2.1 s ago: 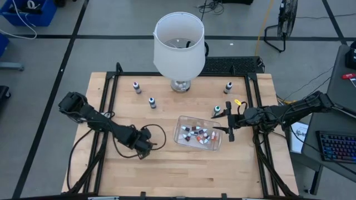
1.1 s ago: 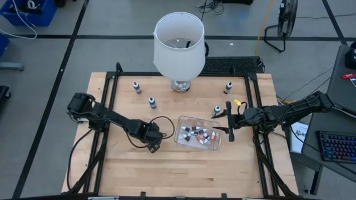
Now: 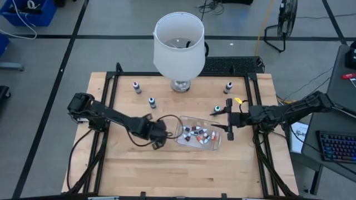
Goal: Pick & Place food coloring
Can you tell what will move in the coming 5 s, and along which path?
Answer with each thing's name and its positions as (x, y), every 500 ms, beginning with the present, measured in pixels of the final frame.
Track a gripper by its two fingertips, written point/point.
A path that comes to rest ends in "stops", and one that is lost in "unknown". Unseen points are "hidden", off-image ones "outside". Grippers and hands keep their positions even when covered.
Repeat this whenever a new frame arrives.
small yellow food coloring bottle: hidden (187, 129) (192, 131) (194, 129) (195, 132) (195, 132) (195, 132) (196, 130) (198, 128) (193, 128) hidden
robot's left gripper: (156, 131)/(157, 133) (177, 119)/(177, 120) (184, 125)/(184, 126) (185, 127)/(185, 129) (188, 132)/(188, 134) (189, 132)/(189, 134) (189, 130)/(189, 131) (192, 125)/(192, 133) (191, 129)/(189, 137) (185, 120)/(185, 128) (185, 120)/(184, 128)
robot's right gripper: (211, 122)/(211, 113) (196, 127)/(196, 119) (189, 125)/(189, 117) (188, 131)/(187, 123) (189, 135)/(187, 127) (189, 134)/(187, 128) (188, 132)/(188, 130) (195, 130)/(194, 129) (209, 123)/(209, 122) (207, 128)/(207, 127) (204, 132)/(204, 130)

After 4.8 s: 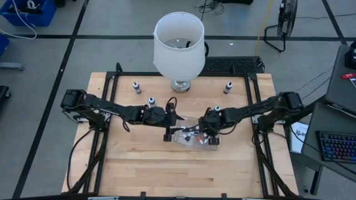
black food coloring bottle: (228, 88) (228, 88) (228, 88) (228, 88) (228, 88) (228, 88) (228, 88) hidden hidden (215, 91) hidden
robot's left gripper: (185, 120)/(185, 128) (185, 120)/(184, 128) (185, 120)/(185, 128) (180, 115)/(180, 123) (156, 106)/(157, 114) (141, 103)/(142, 110) stops
robot's right gripper: (205, 131)/(205, 129) (204, 134)/(204, 129) (205, 126)/(206, 120) (226, 94)/(229, 88) (234, 80)/(239, 76) (229, 79)/(233, 76) (227, 84)/(232, 79) (225, 88)/(230, 83) (224, 86)/(227, 83) (217, 83)/(220, 79) (211, 117)/(212, 112)

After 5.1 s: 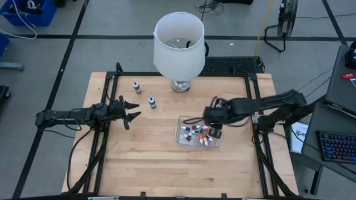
robot's right gripper: (211, 120)/(213, 115) (209, 125)/(210, 121) (208, 129)/(209, 125) (206, 130)/(208, 125) (205, 128)/(209, 120) (217, 105)/(223, 100) (215, 108)/(220, 103) (214, 112)/(219, 107) (212, 112)/(217, 107) (213, 112)/(217, 107) (214, 105)/(216, 101)

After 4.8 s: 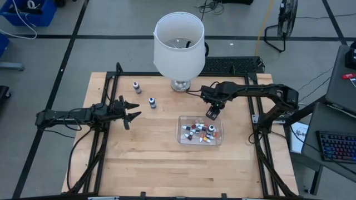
green food coloring bottle: hidden (211, 116) hidden hidden hidden hidden hidden hidden hidden (215, 142) (215, 142)
robot's right gripper: (214, 110)/(216, 106) (213, 115)/(215, 110) (217, 141)/(218, 135) (214, 136)/(215, 131) (214, 140)/(215, 135) (214, 141)/(215, 136) (211, 144)/(214, 136) (211, 142)/(215, 134) (221, 128)/(223, 121) (218, 114)/(220, 105) (227, 111)/(228, 102)

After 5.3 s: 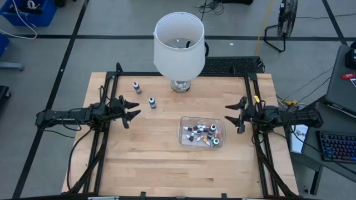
purple food coloring bottle: (137, 88) (137, 88) (137, 88) (137, 88) (137, 88) (137, 88) (146, 94) (156, 100) (161, 103) hidden hidden
robot's left gripper: (140, 104)/(142, 110) (139, 102)/(141, 107) (128, 89)/(134, 92) (134, 82)/(140, 85) (132, 83)/(137, 86) (132, 86)/(138, 89) (133, 86)/(136, 88) (143, 86)/(146, 89) (162, 107)/(164, 112) (177, 125)/(178, 130) (184, 128)/(184, 133)

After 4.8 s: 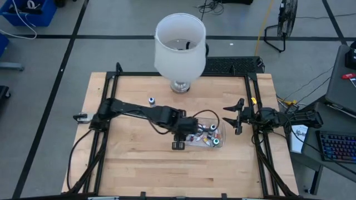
white table lamp: (180, 51) (178, 50) (178, 50) (179, 50) (179, 51) (177, 47) (174, 47) (178, 50) stops
robot's left gripper: (185, 129)/(185, 135) (184, 126)/(184, 131) (182, 127)/(182, 131) (182, 123)/(184, 133) (163, 101)/(169, 115) (144, 90)/(153, 101) (146, 94)/(155, 105) (146, 98)/(154, 109) (146, 97)/(153, 108) (150, 99)/(156, 109) (152, 105)/(155, 108)

